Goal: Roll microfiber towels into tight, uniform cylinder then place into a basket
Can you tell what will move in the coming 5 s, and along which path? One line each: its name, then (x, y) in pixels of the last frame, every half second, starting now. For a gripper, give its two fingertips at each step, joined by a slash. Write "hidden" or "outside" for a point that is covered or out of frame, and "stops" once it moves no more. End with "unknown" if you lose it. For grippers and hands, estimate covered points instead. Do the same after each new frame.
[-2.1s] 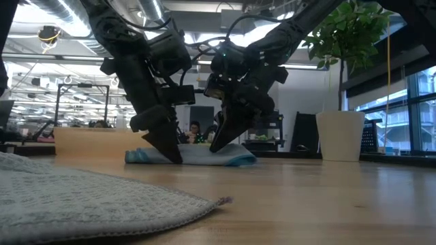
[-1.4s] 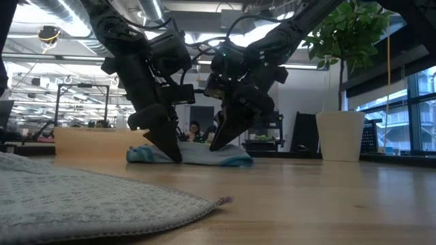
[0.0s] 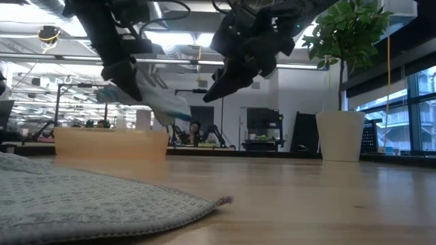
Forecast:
blue and white towel: (147, 101) (127, 109) (123, 121) (118, 131) (117, 136) (117, 138) stops
robot's left gripper: (140, 100)/(140, 101) (123, 106)/(122, 107) (119, 109)/(119, 110) (115, 129)/(114, 129) (114, 137)/(113, 137) (117, 137)/(114, 138) stops
robot's right gripper: (209, 97)/(205, 100) (204, 94)/(201, 96) (204, 93)/(201, 96) stops

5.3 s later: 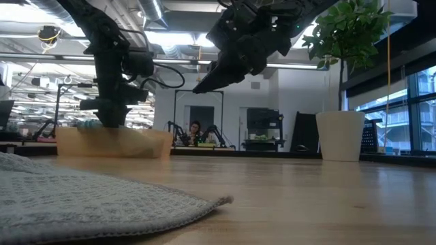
blue and white towel: (117, 140) (117, 140) (117, 140) (117, 141) (114, 143) (111, 145) stops
robot's left gripper: (120, 137)/(116, 138) (120, 137)/(116, 138) (120, 137)/(116, 138) (120, 137)/(116, 138) (117, 137)/(113, 139) (120, 135)/(109, 139) (137, 111)/(129, 115) (150, 104)/(145, 103) (144, 85)/(137, 79) (112, 85)/(98, 81) (80, 94)/(62, 89)
robot's right gripper: (198, 89)/(196, 91) (198, 96)/(199, 95) (198, 96)/(200, 96) (198, 96)/(200, 96) (198, 96)/(200, 95) (198, 96)/(200, 95) (198, 96)/(200, 95) (198, 96)/(200, 95) (198, 96)/(200, 95) (198, 97)/(200, 97) (220, 103)/(216, 108)

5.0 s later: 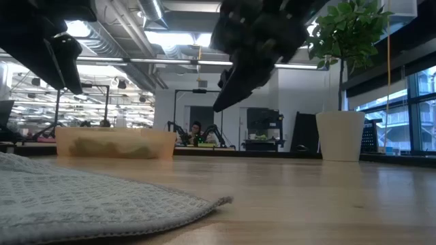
grey waffle towel: (72, 199) (72, 199) (72, 199) (74, 196) (83, 192) (106, 178) (118, 170) stops
robot's left gripper: (80, 94)/(62, 89) (79, 90)/(64, 79) (81, 89)/(63, 79) (82, 88)/(64, 77) (82, 88)/(64, 77) (82, 88)/(64, 78) (82, 94)/(75, 85) (39, 129)/(49, 132) (38, 136)/(51, 139) (52, 136)/(66, 134) (10, 155)/(23, 159)
robot's right gripper: (220, 103)/(216, 108) (209, 65)/(198, 72) (159, 139)/(150, 138) (149, 205)/(139, 203) (183, 222)/(173, 219) (244, 186)/(238, 181) (249, 163)/(246, 157) (244, 107)/(239, 105) (244, 103)/(238, 102) stops

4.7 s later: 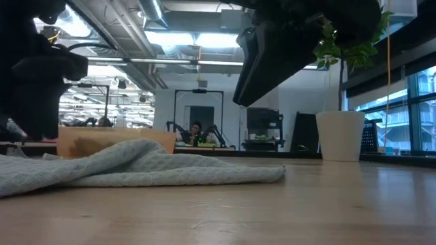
grey waffle towel: (119, 169) (119, 169) (119, 169) (119, 169) (119, 169) (119, 169) (119, 169) (119, 169) (119, 168) (114, 165) (119, 152)
robot's left gripper: (40, 139)/(55, 138) (6, 159)/(20, 162) (14, 160)/(22, 162) (16, 161)/(19, 161) (17, 161)/(17, 161) (18, 161)/(18, 161) (19, 161)/(19, 161) (21, 161)/(21, 161) (21, 161)/(21, 161) (56, 151)/(56, 151) (98, 104)/(98, 104)
robot's right gripper: (244, 102)/(238, 101) (242, 101)/(237, 100) (241, 100)/(235, 100) (218, 83)/(215, 84) (224, 107)/(226, 108) (257, 144)/(262, 143) (273, 165)/(278, 165) (280, 170)/(285, 171) (279, 175)/(281, 175) (262, 164)/(262, 164) (243, 116)/(243, 116)

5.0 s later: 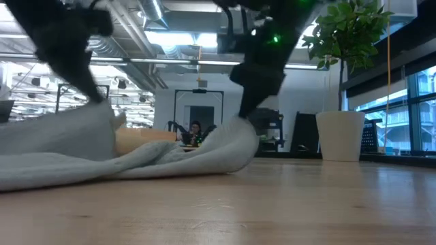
grey waffle towel: (119, 152) (129, 129) (161, 113) (205, 101) (238, 103) (242, 123) (245, 150) (235, 154) (226, 157) (228, 150) (227, 153)
robot's left gripper: (98, 104)/(98, 104) (128, 45)/(128, 45) (143, 11)/(143, 11) outside (179, 3)/(179, 3) (150, 10)/(150, 10) (115, 52)/(115, 52) (98, 63)/(98, 63) (114, 113)/(114, 113) (131, 116)/(131, 116) (139, 121)/(139, 121)
robot's right gripper: (243, 116)/(243, 116) (245, 60)/(245, 60) (269, 36)/(270, 36) (289, 6)/(289, 6) (300, 15)/(300, 15) (361, 63)/(361, 63) (401, 93)/(401, 93) (387, 105)/(387, 105) (342, 131)/(342, 131) (333, 136)/(333, 136) (321, 142)/(322, 141)

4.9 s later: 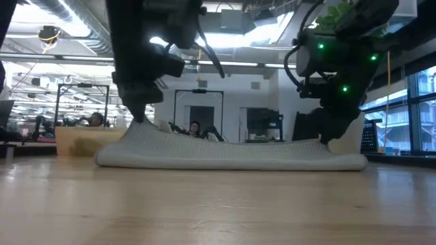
grey waffle towel: (227, 154) (226, 154) (226, 159) (225, 161) (225, 161) (225, 161) (222, 162) (216, 163) (210, 165) stops
robot's left gripper: (139, 120)/(139, 120) (131, 129)/(131, 129) (134, 135)/(134, 135) (138, 134)/(139, 138) (147, 125)/(148, 127) (134, 155)/(135, 158) (128, 164)/(129, 167) (144, 169)/(144, 171) (147, 135)/(147, 136) (141, 131)/(142, 133) (143, 130)/(143, 132)
robot's right gripper: (323, 142)/(323, 142) (318, 142)/(319, 142) (313, 144)/(316, 141) (310, 148)/(319, 142) (290, 135)/(298, 134) (305, 151)/(310, 152) (314, 167)/(321, 166) (306, 162)/(315, 160) (293, 148)/(302, 147) (294, 143)/(301, 144) (336, 152)/(336, 150)

